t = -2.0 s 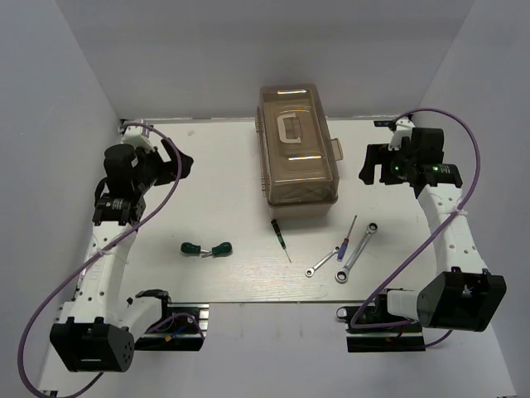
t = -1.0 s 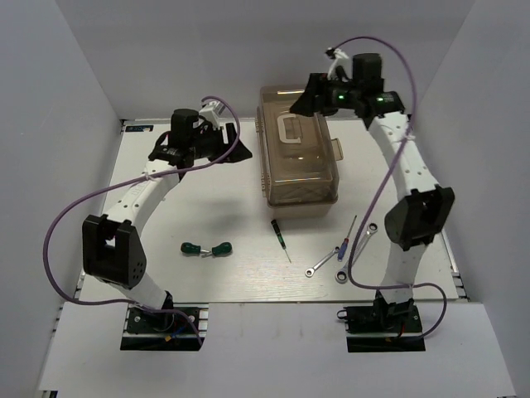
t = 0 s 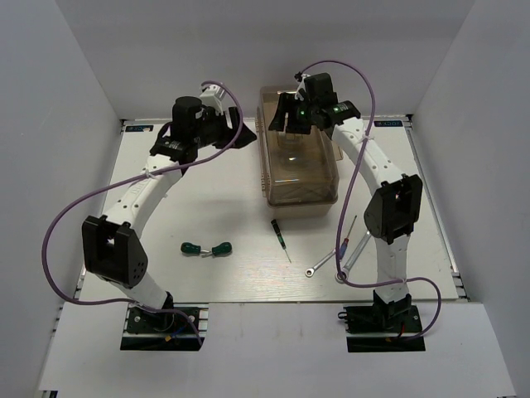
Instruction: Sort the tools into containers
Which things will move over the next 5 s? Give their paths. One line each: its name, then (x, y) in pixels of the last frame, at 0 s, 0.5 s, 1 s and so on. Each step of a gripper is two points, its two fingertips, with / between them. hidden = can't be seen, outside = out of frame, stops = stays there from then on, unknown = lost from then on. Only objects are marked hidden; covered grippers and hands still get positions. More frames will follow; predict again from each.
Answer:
beige cantilever toolbox: (298, 151) (296, 152) (293, 153) (291, 153) (291, 153) (291, 153) (291, 153) (291, 153) (291, 152) (291, 152) (280, 148)
thin black-green screwdriver: (281, 240) (280, 240) (274, 243) (269, 247) stops
robot's left gripper: (240, 136)/(256, 136) (231, 122)/(248, 120) (252, 111)/(266, 108) (257, 118)/(270, 115) (266, 119)/(276, 115) (278, 124)/(284, 122) (278, 128)/(283, 126) (279, 128)/(282, 127) (280, 128)/(282, 127) (279, 124)/(281, 123) (221, 120)/(222, 119)
robot's right gripper: (270, 129)/(286, 131) (271, 130)/(284, 133) (268, 131)/(277, 135) (271, 126)/(279, 131) (272, 126)/(279, 131) (272, 126)/(279, 132) (329, 123)/(340, 126) (335, 156)/(347, 161) (327, 152)/(334, 158) (328, 157)/(328, 157) (337, 155)/(338, 156)

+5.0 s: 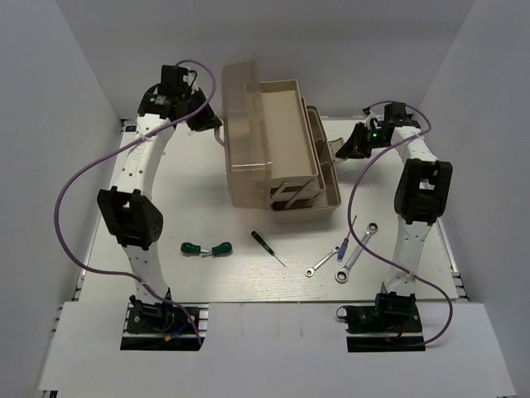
beige cantilever toolbox: (280, 148) (271, 151) (259, 161) (258, 163) (257, 168) stops
large silver wrench: (357, 253) (357, 253) (357, 253) (357, 253) (357, 253) (357, 254) (359, 256) (359, 256) (360, 255) (363, 251) (368, 249)
thin black-green screwdriver: (267, 248) (267, 248) (267, 248) (267, 248) (265, 252) (260, 260) stops
robot's left gripper: (218, 124)/(219, 123) (188, 137)/(203, 128) (157, 129)/(162, 127) (209, 181)/(218, 181) (226, 204)/(235, 206) (210, 181)/(225, 181) (219, 217)/(219, 217) (227, 260)/(227, 260) (224, 249)/(224, 249) (217, 240)/(217, 240) (216, 230)/(216, 230)
robot's right gripper: (338, 155)/(339, 156) (351, 149)/(361, 154) (363, 191)/(372, 186) (364, 246)/(361, 226) (363, 266)/(356, 247) (357, 262)/(351, 246) (354, 260)/(353, 256) (354, 260)/(353, 255) (355, 258)/(354, 254) (358, 254)/(357, 249) (363, 252)/(362, 247)

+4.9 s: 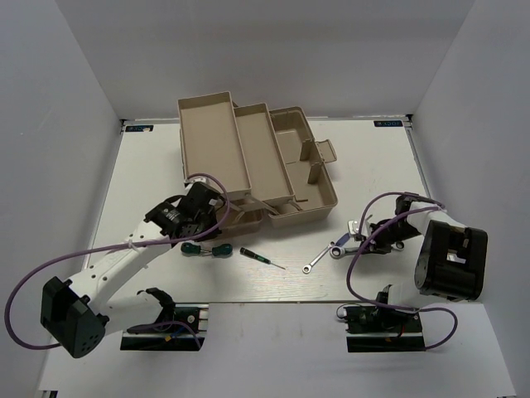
large silver wrench: (367, 250) (372, 243) (373, 226) (357, 199) (328, 165) (301, 169) (288, 174) (284, 175) (283, 174) stops
robot's left gripper: (215, 233)/(215, 233) (215, 217)/(215, 217) (217, 211)/(217, 211) (218, 209)/(218, 209) (218, 198)/(218, 198) (234, 194)/(237, 194) (237, 228)/(237, 228) (219, 232)/(219, 232) (213, 220)/(213, 220) (207, 206)/(207, 206) (205, 198)/(218, 197)
robot's right gripper: (362, 252)/(361, 247) (366, 251)/(366, 247) (367, 231)/(367, 226) (355, 195)/(355, 190) (322, 162)/(324, 160) (297, 147)/(302, 148) (310, 142)/(310, 142) (335, 159)/(335, 159) (341, 190)/(348, 180) (351, 224)/(350, 207) (352, 244)/(346, 226)

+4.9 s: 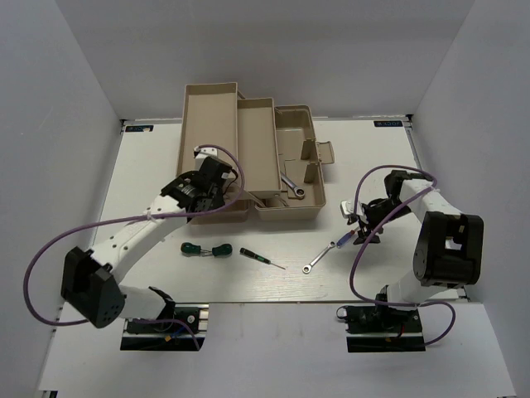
small silver wrench: (319, 258) (319, 258) (319, 258) (320, 259) (323, 260) (324, 258) (319, 236) (307, 203) (297, 195) stops
robot's left gripper: (206, 199)/(215, 198) (194, 214)/(209, 213) (194, 242)/(208, 239) (197, 248)/(211, 245) (212, 245)/(225, 244) (221, 242)/(233, 244) (223, 243)/(235, 245) (237, 242)/(244, 244) (254, 247)/(264, 256) (254, 245)/(260, 259) (261, 250)/(262, 253)
robot's right gripper: (353, 243)/(347, 225) (337, 264)/(328, 249) (322, 262)/(312, 250) (321, 260)/(318, 257) (325, 261)/(324, 260) (327, 262)/(326, 261) (321, 242)/(320, 241) (309, 182)/(309, 181) (300, 178)/(307, 171) (342, 196)/(347, 192) (346, 210)/(354, 205)

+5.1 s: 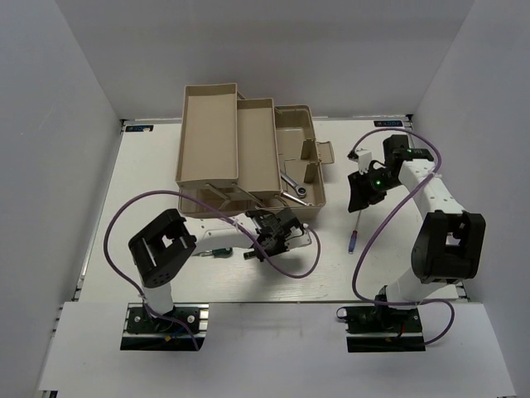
blue-handled screwdriver: (354, 232) (354, 232) (354, 232) (357, 232) (358, 231) (344, 156) (266, 141) (251, 166) stops
thin black-green screwdriver: (266, 251) hidden hidden (251, 153) (244, 152) stops
robot's left gripper: (263, 251)/(263, 253) (298, 201)/(300, 203) (263, 134)/(265, 135) (247, 143)/(259, 146) (242, 126)/(260, 130) (205, 226)/(218, 228) (207, 255)/(226, 253) (218, 242)/(235, 247) (222, 238)/(237, 247) (224, 242)/(237, 252) (224, 245)/(235, 255)
robot's right gripper: (349, 210)/(357, 207) (354, 234)/(368, 231) (349, 239)/(365, 239) (348, 239)/(365, 239) (355, 240)/(359, 240) (341, 167)/(345, 166) (265, 152)/(267, 151) (261, 169)/(272, 161) (298, 177)/(307, 171) (316, 171)/(324, 166) (322, 168)/(329, 163)

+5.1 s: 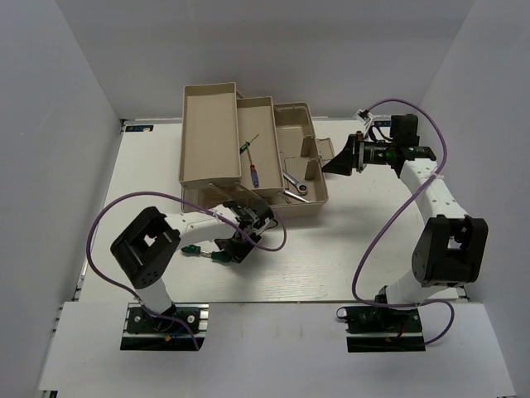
stubby green screwdriver: (217, 256) (216, 259) (225, 250) hidden hidden (221, 150) stops
stubby green screwdriver: (195, 250) (195, 250) (195, 250) (195, 250) (195, 250) (195, 250) (195, 250) (195, 250) hidden (202, 245) (228, 225)
robot's left gripper: (222, 249)/(234, 259) (220, 253)/(229, 261) (238, 240)/(247, 247) (282, 202)/(290, 212) (231, 134)/(244, 137) (210, 131)/(236, 134) (166, 115)/(201, 111) (159, 139)/(193, 133) (157, 143)/(191, 137) (158, 158)/(187, 152) (139, 174)/(152, 165)
robot's right gripper: (322, 168)/(330, 163) (323, 169)/(330, 164) (324, 173)/(331, 167) (333, 174)/(342, 168) (334, 182)/(342, 175) (310, 214)/(310, 192) (264, 274)/(258, 253) (201, 251)/(204, 229) (189, 259)/(194, 239) (193, 255)/(195, 245) (219, 223)/(219, 211)

